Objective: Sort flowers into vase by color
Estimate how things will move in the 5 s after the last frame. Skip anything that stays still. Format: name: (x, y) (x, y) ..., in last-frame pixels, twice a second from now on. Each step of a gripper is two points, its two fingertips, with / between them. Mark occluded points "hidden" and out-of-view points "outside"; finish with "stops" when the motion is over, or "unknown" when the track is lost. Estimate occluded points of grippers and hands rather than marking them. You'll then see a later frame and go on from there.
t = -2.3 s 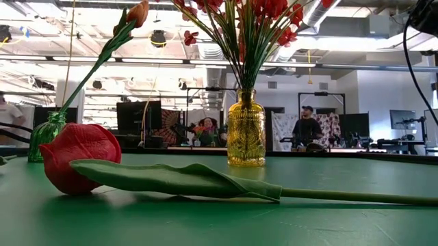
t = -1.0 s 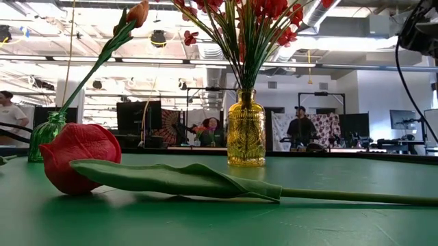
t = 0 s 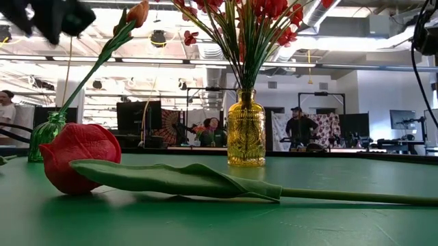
red tulip with green leaf: (3, 160) (3, 160) (3, 160) (3, 160) (5, 155) (22, 129) (86, 42) hidden hidden hidden hidden
robot's left gripper: (62, 27)/(41, 15) (31, 102)/(7, 100) (9, 134)/outside outside outside outside (108, 32)/(107, 31) outside outside outside outside

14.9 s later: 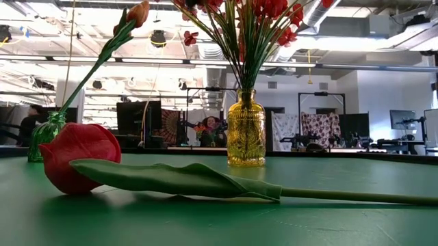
red tulip with green leaf: (171, 176) (171, 176) (171, 176) (170, 110) (168, 27) hidden hidden hidden hidden hidden hidden
robot's left gripper: outside (283, 87)/(294, 67) (284, 193)/(299, 202) (268, 206)/(271, 213) (264, 46)/(264, 46) outside outside outside outside outside outside

